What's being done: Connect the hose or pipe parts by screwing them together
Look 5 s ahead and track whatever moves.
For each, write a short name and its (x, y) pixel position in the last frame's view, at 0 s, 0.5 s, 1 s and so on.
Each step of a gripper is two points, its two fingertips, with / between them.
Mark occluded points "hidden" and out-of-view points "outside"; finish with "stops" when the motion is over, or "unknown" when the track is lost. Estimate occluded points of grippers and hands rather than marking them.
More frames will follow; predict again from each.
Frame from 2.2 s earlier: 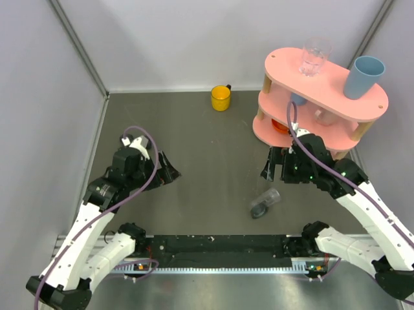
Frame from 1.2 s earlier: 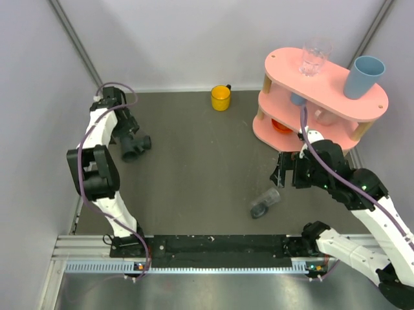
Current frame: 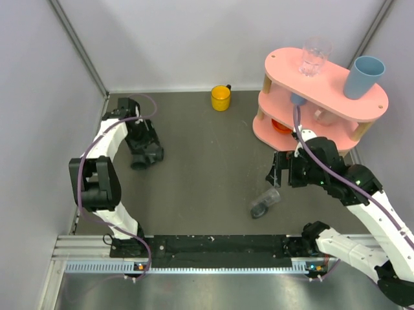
grey tee pipe fitting: (145, 155) (145, 155) (148, 157) (160, 165) (192, 178) (198, 180) (201, 181) (203, 182) (202, 183) (201, 180) (210, 162)
robot's left gripper: (145, 153)/(159, 146) (132, 149)/(148, 144) (135, 152)/(148, 148) (150, 160)/(160, 156) (182, 175)/(191, 170) (186, 177)/(194, 172) (191, 175)/(194, 174) (189, 177)/(193, 175) (186, 177)/(190, 175) (184, 182)/(192, 177) (191, 157)/(202, 149)
robot's right gripper: (267, 178)/(291, 175) (269, 178)/(292, 176) (268, 179)/(291, 177) (254, 170)/(274, 168) (228, 174)/(242, 175) (211, 176)/(225, 177) (206, 174)/(216, 174) (209, 175)/(222, 173) (206, 177)/(216, 176) (206, 177)/(206, 177) (220, 158)/(220, 158)

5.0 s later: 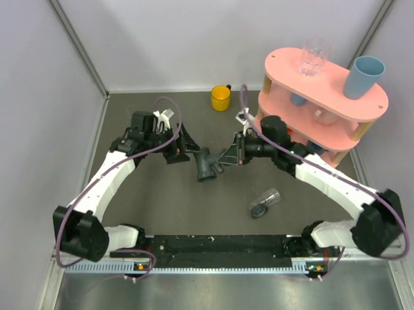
grey tee pipe fitting: (210, 163) (208, 147) (205, 145) (204, 146) (204, 148) (205, 150) (205, 150) (200, 149) (192, 154) (189, 165) (188, 167)
clear elbow pipe with grey nut: (265, 203) (265, 203) (265, 203) (265, 203) (265, 203) (265, 203) (265, 203) (265, 203) (265, 203) (263, 203) (256, 206)
robot's left gripper: (190, 158)/(202, 150) (202, 147)/(204, 139) (204, 145)/(202, 138) (209, 149)/(206, 142) (209, 152)/(208, 146) (209, 156)/(208, 148) (208, 155)/(207, 150) (204, 151)/(204, 145) (189, 161)/(195, 155) (186, 171)/(193, 165) (185, 172)/(193, 167)
robot's right gripper: (219, 160)/(220, 160) (222, 145)/(222, 145) (221, 145)/(221, 144) (220, 147)/(221, 146) (221, 149)/(221, 148) (221, 149)/(221, 149) (221, 149)/(221, 148) (231, 146)/(235, 145) (253, 174)/(267, 174) (264, 192)/(282, 193) (257, 195)/(268, 196)

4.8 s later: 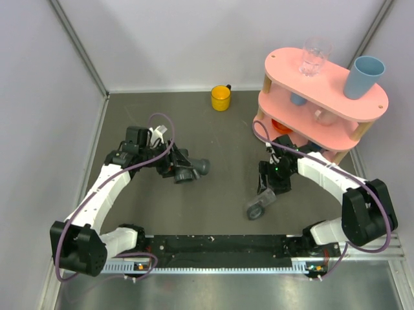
grey tee pipe fitting: (188, 166) (188, 168) (183, 166) (180, 168) (181, 171) (182, 178) (182, 182) (181, 186) (179, 188) (185, 197) (183, 192)
clear elbow pipe with grey nut: (260, 204) (246, 212) (235, 183) (230, 181) (226, 191) (227, 192) (227, 194) (226, 196) (223, 199) (223, 199) (217, 207)
robot's left gripper: (186, 172)/(193, 166) (185, 173)/(193, 167) (178, 170)/(185, 163) (178, 172)/(184, 165) (178, 176)/(185, 168) (179, 182)/(186, 174) (179, 188)/(186, 180) (178, 190)/(185, 183) (175, 193)/(183, 186) (181, 201)/(190, 195) (180, 199)/(190, 193)
robot's right gripper: (259, 193)/(273, 194) (251, 203)/(257, 205) (239, 184)/(240, 184) (236, 172)/(237, 173) (234, 201)/(241, 204) (223, 181)/(234, 178) (221, 180)/(228, 172) (212, 194)/(219, 185) (212, 190)/(220, 181) (232, 188)/(240, 182) (226, 215)/(235, 211)

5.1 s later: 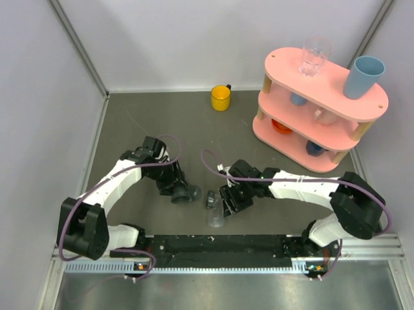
grey tee pipe fitting: (183, 191) (183, 187) (183, 192) (184, 194) (185, 194) (185, 194) (184, 181) (185, 161) (190, 157) (195, 155) (196, 155)
clear elbow pipe with grey nut: (215, 209) (215, 209) (216, 209) (216, 209) (215, 207) (215, 204) (218, 191) (225, 174) (229, 168) (230, 162) (229, 163)
robot's left gripper: (179, 194)/(189, 188) (179, 192)/(188, 185) (178, 196)/(187, 189) (180, 197)/(189, 190) (181, 199)/(189, 192) (181, 198)/(189, 191) (180, 188)/(188, 181) (182, 165)/(189, 158) (189, 164)/(193, 157) (197, 162)/(201, 153) (198, 162)/(202, 153)
robot's right gripper: (225, 216)/(234, 211) (219, 198)/(227, 186) (213, 202)/(216, 190) (211, 203)/(213, 191) (211, 203)/(213, 190) (209, 200)/(211, 191) (211, 186)/(214, 175) (218, 176)/(222, 162) (225, 168)/(229, 153) (225, 163)/(229, 148) (225, 162)/(228, 147)

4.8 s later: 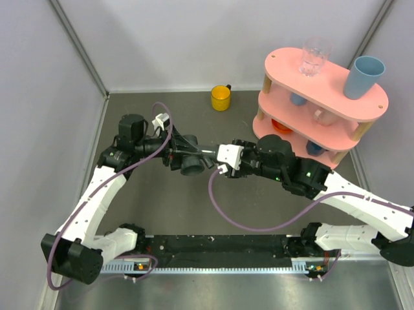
grey tee pipe fitting: (196, 155) (197, 156) (197, 158) (197, 161) (198, 163) (200, 164) (202, 168) (204, 175) (206, 180) stops
clear elbow pipe with grey nut: (230, 162) (228, 163) (228, 166) (227, 169) (229, 172) (231, 174) (233, 180) (225, 193) (223, 201) (223, 204) (224, 205)
robot's left gripper: (198, 162)/(201, 153) (198, 162)/(202, 154) (199, 165)/(203, 158) (199, 168)/(203, 162) (201, 169)/(203, 166) (203, 168)/(204, 168) (206, 169)/(205, 174) (208, 171)/(206, 181) (209, 175)/(206, 189) stops
robot's right gripper: (226, 162)/(229, 147) (224, 163)/(227, 147) (225, 166)/(228, 151) (225, 171)/(228, 155) (226, 173)/(229, 158) (228, 173)/(231, 158) (229, 177)/(232, 161) (228, 188)/(230, 173) (227, 196)/(228, 183) (227, 199)/(227, 187) (228, 198)/(227, 188)

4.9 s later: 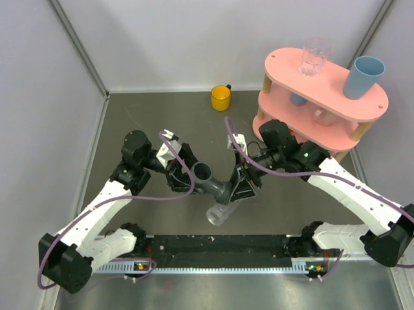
grey tee pipe fitting: (207, 181) (210, 176) (212, 173) (212, 162) (210, 151) (208, 145) stops
clear elbow pipe with grey nut: (223, 205) (228, 199) (234, 185) (234, 175) (232, 164) (233, 156) (234, 152) (232, 151) (232, 153) (232, 151) (232, 150)
robot's left gripper: (211, 177)/(205, 191) (214, 173)/(209, 186) (216, 170)/(212, 181) (215, 162)/(217, 169) (210, 153)/(215, 152) (207, 148)/(211, 140) (208, 146)/(211, 136) (207, 147)/(210, 137) (208, 149)/(211, 139) (208, 147)/(212, 139) (210, 147)/(214, 142)
robot's right gripper: (228, 198)/(227, 188) (231, 193)/(232, 183) (234, 188)/(236, 173) (241, 168)/(247, 148) (236, 167)/(243, 144) (236, 164)/(243, 141) (232, 163)/(237, 140) (231, 161)/(236, 139) (230, 161)/(235, 139) stops

